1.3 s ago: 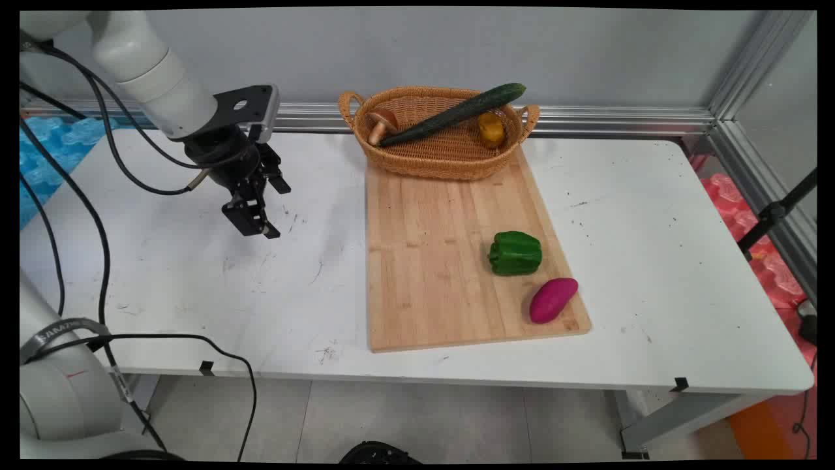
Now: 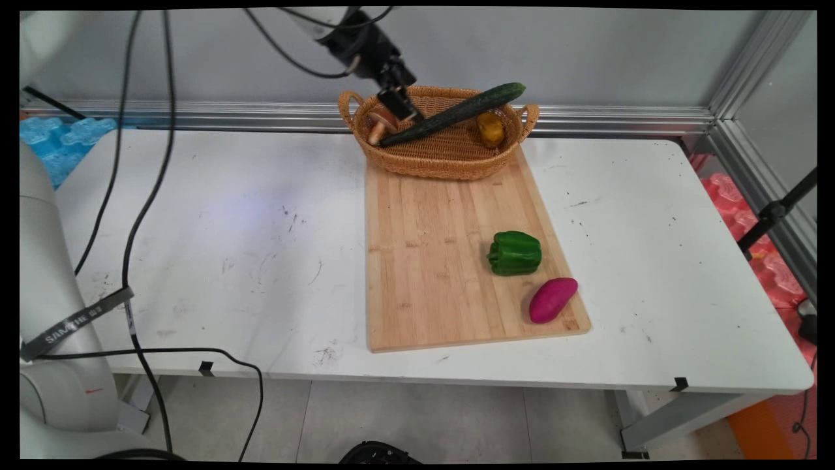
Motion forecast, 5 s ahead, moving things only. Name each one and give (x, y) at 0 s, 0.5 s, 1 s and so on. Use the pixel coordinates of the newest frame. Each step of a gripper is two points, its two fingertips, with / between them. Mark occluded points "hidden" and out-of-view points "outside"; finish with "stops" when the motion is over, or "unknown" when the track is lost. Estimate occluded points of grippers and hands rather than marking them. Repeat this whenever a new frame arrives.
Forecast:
green cucumber: (455, 114) (455, 114) (455, 114) (455, 114) (455, 114) (454, 112) (460, 101) (473, 75) (506, 70) (504, 108) (485, 148)
robot gripper: (417, 124)/(421, 114) (442, 112)/(446, 104) (445, 117)/(447, 104) (446, 124)/(446, 106) (447, 128)/(444, 109) (447, 126)/(444, 111) (452, 115)/(448, 100) (465, 92)/(461, 75) (496, 91)/(491, 72) (495, 128)/(491, 108) (476, 166)/(474, 146)

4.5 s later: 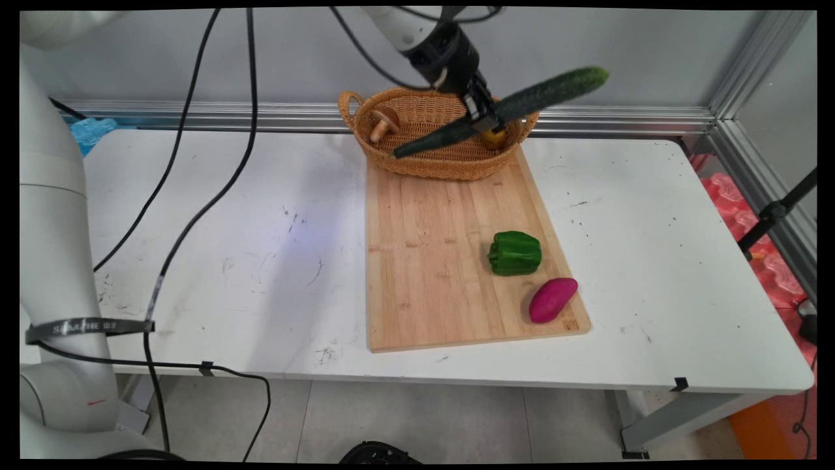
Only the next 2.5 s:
green cucumber: (504, 111) (484, 150) (471, 180) (467, 197) (463, 214) (459, 230)
robot gripper: (494, 131)/(491, 111) (475, 168)/(473, 148) (463, 197)/(462, 178) (460, 211)/(462, 194) (456, 226)/(462, 211) (453, 239)/(462, 227)

